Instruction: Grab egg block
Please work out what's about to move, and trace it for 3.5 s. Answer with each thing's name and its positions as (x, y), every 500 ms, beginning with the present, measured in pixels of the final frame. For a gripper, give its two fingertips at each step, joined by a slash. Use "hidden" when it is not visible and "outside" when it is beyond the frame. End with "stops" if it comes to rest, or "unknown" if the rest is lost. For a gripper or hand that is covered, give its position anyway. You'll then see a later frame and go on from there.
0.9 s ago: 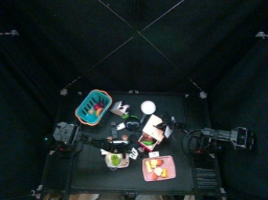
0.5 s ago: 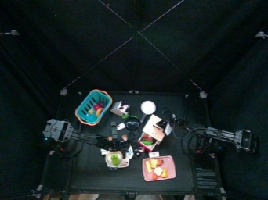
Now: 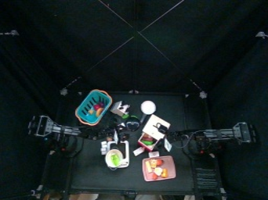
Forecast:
robot's left gripper: (128, 128)/(130, 135) (119, 123)/(121, 130) (114, 123)/(116, 130) stops
robot's right gripper: (154, 147)/(154, 147) (151, 148)/(151, 148) (152, 150)/(153, 150) (145, 168)/(150, 164) (146, 173)/(153, 168) (145, 175)/(153, 170) stops

